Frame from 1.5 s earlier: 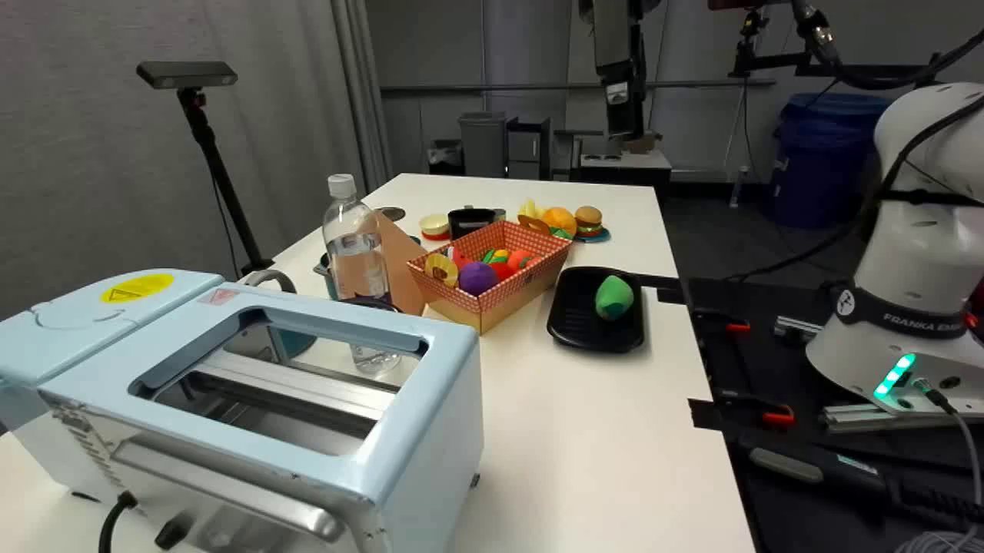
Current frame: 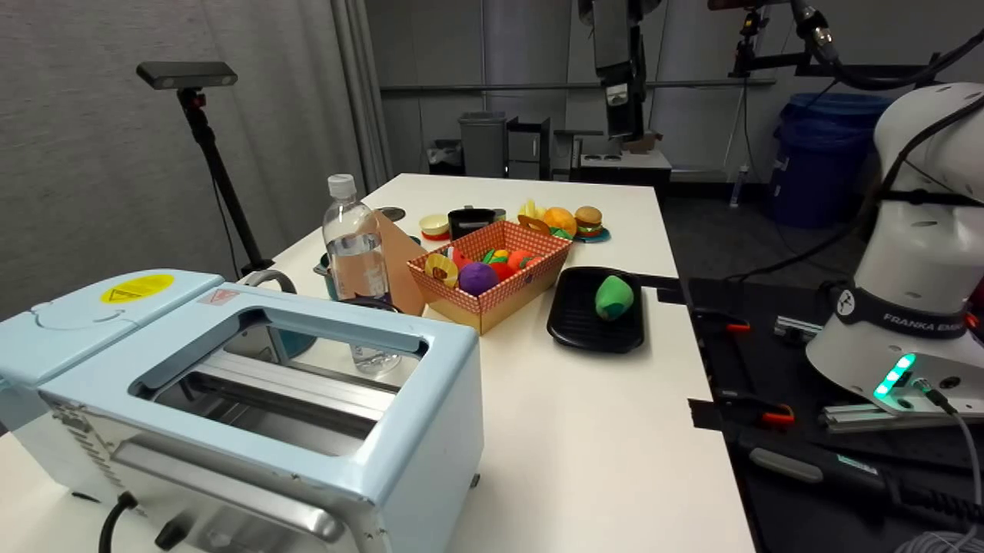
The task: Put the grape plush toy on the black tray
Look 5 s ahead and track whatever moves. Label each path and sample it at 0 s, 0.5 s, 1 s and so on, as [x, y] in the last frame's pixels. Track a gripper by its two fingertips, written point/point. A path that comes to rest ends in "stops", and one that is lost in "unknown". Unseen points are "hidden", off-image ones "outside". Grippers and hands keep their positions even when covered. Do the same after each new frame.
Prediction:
gripper: [633, 141]/[622, 136] [632, 144]/[621, 141] [599, 143]/[586, 147] [558, 152]/[541, 166] [526, 179]/[508, 201] [498, 194]/[475, 218] [472, 201]/[444, 224] [472, 215]/[444, 239] [483, 228]/[456, 253] [488, 245]/[463, 271] [487, 265]/[469, 287]

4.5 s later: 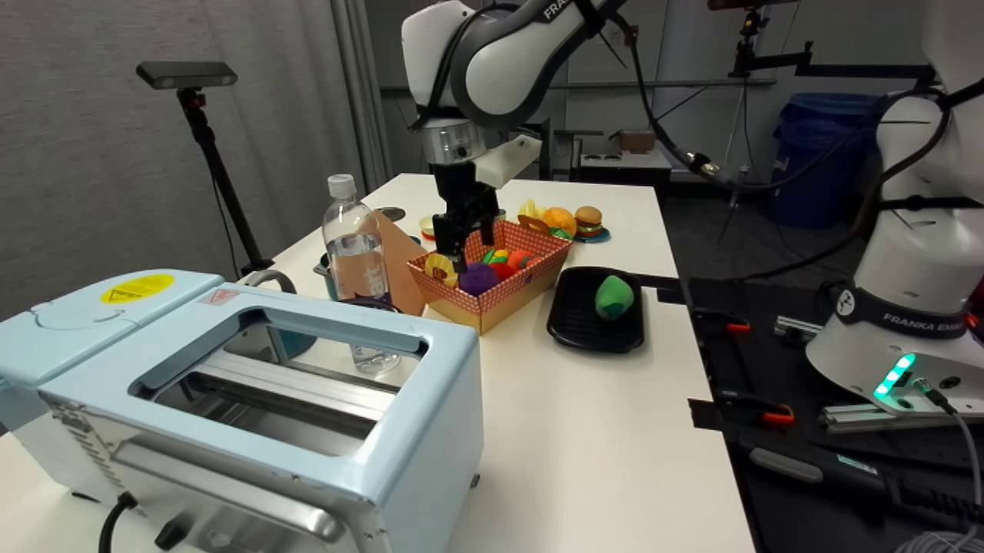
purple grape plush toy: [478, 280] [480, 281] [482, 273] [485, 265] [487, 257] [515, 268] [543, 280] [553, 281] [563, 283] [580, 301] [598, 320]
gripper: [488, 243]/[463, 270] [488, 264]/[468, 287] [480, 274]/[472, 283] [481, 270]/[475, 276] [489, 246]/[484, 252] [519, 254]/[515, 261] [543, 269]/[541, 277] [558, 269]/[555, 277] [566, 260]/[559, 284] [567, 251]/[556, 285] [567, 251]/[556, 285]

